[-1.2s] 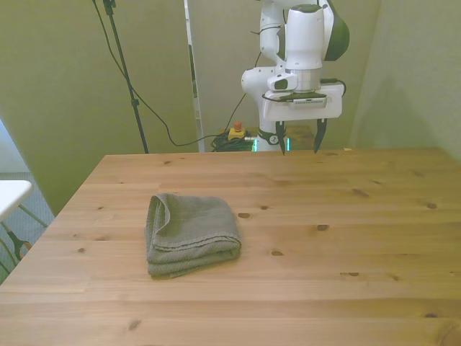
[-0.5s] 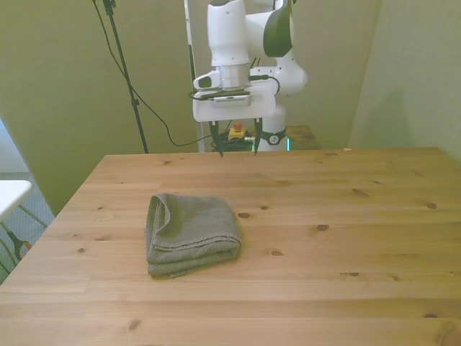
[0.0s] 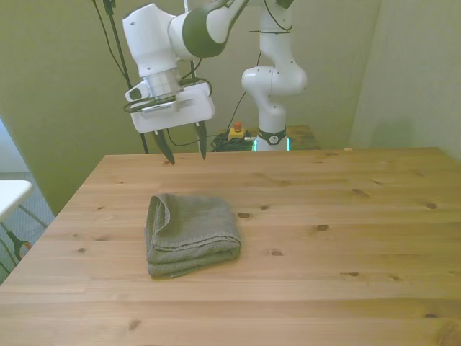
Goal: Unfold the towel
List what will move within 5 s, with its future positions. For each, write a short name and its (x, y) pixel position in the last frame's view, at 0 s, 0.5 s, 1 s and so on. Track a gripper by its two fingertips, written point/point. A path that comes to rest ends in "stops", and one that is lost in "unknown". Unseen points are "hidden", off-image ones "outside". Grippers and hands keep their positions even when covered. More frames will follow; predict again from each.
grey towel: (191, 234) (191, 234) (191, 234) (191, 234) (191, 234) (191, 234) (191, 234) (191, 234) (192, 233) (195, 231) (207, 227)
gripper: (172, 161)/(201, 157) (171, 170)/(201, 165) (127, 175)/(152, 171) (124, 194)/(149, 182) (141, 208)/(164, 193) (156, 220)/(179, 204) (166, 225)/(190, 209) (172, 224)/(186, 214) (177, 220)/(181, 217) (185, 208)/(185, 208) (225, 185)/(225, 185)

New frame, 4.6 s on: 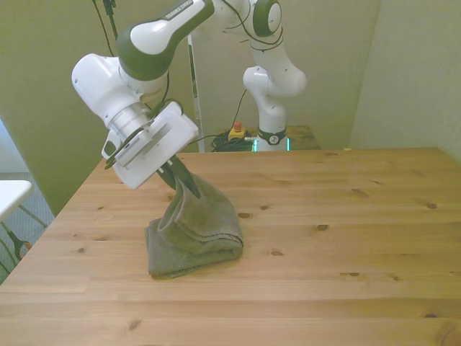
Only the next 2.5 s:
grey towel: (197, 229) (210, 227) (223, 221) (233, 219) (237, 220) (242, 220)
gripper: (192, 200)/(192, 200) (234, 184)/(234, 184) (263, 172)/(264, 172) (276, 176)/(276, 176) (284, 172)/(284, 172) (279, 168)/(288, 161)

